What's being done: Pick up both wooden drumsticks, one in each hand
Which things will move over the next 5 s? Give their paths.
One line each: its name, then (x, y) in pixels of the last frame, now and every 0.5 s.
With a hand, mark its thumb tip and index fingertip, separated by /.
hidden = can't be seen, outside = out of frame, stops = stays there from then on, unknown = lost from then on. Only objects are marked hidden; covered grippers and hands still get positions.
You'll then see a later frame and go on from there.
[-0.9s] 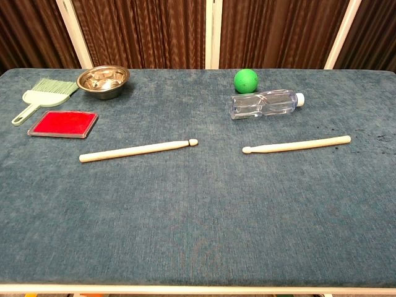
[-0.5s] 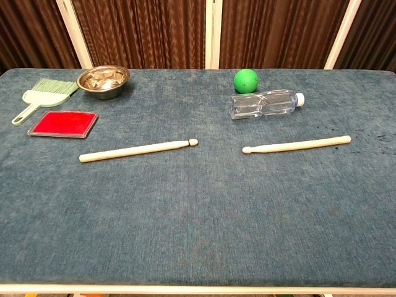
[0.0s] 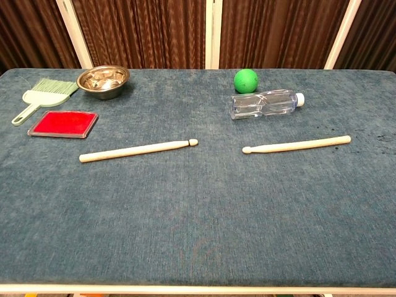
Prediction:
wooden drumstick: (297, 145) (297, 145) (297, 145) (297, 145) (296, 145) (296, 145) (305, 114) (341, 35) (357, 29) (357, 35) (358, 38)
left robot hand: outside outside outside outside outside outside outside (16, 111)/(28, 90) (84, 146)/(91, 129) (92, 156)/(99, 140) (99, 162)/(105, 148)
right robot hand: outside outside (333, 143)/(325, 130) (328, 147)/(324, 137) (325, 147)/(322, 139) (324, 147)/(321, 139) (329, 135)/(324, 126) outside outside outside outside

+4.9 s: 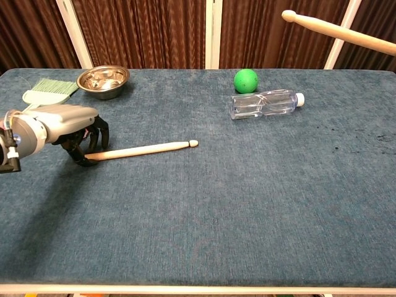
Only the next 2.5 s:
wooden drumstick: (358, 38) (359, 39) (368, 47) (348, 61) (280, 69) (232, 61)
wooden drumstick: (139, 151) (139, 149) (140, 140) (149, 115) (180, 72) (208, 53)
left robot hand: (98, 162)/(105, 148) (101, 160)/(106, 150) (102, 156)/(105, 145) (108, 142)/(109, 130) (134, 115)/(133, 103) (162, 101)/(159, 90)
right robot hand: outside outside outside outside (318, 115)/(318, 104) (273, 111)/(273, 101)

